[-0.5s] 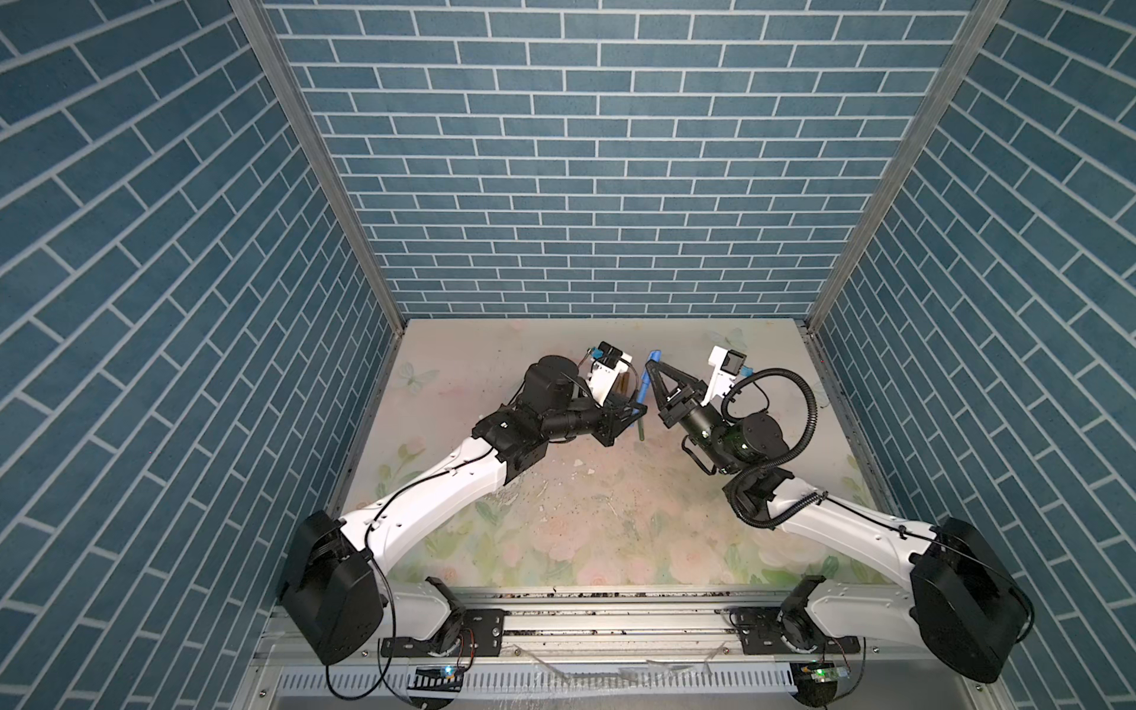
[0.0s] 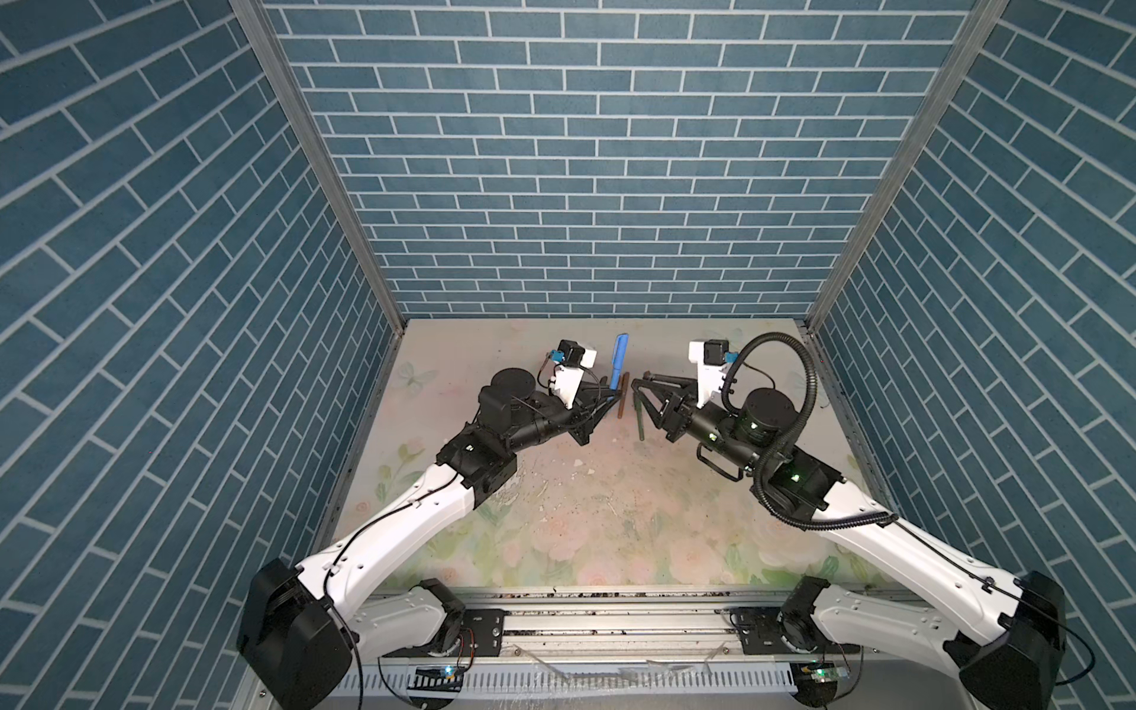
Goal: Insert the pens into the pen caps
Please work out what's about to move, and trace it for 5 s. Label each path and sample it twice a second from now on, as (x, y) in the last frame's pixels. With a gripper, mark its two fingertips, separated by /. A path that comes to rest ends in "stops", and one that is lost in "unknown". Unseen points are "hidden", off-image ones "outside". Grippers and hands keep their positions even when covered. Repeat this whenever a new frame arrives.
blue pen: (618, 364) (616, 362) (615, 361) (627, 374) (649, 396) (660, 411) stops
robot's left gripper: (618, 390)/(621, 393) (616, 391)/(619, 394) (616, 390)/(620, 394) (591, 376)/(626, 402) (534, 362)/(580, 375) (531, 367)/(578, 376) (533, 368)/(579, 378) (529, 357)/(579, 370) (475, 403)/(528, 409) (433, 434)/(479, 433) (437, 416)/(481, 413)
robot's right gripper: (634, 382)/(644, 377) (614, 380)/(624, 373) (606, 374)/(610, 372) (609, 366)/(612, 365) (655, 344)/(658, 345) (656, 421)/(660, 421) (650, 417)/(660, 419) (664, 383)/(680, 386) (693, 407)/(735, 407) (733, 401)/(776, 399) (744, 429)/(786, 430)

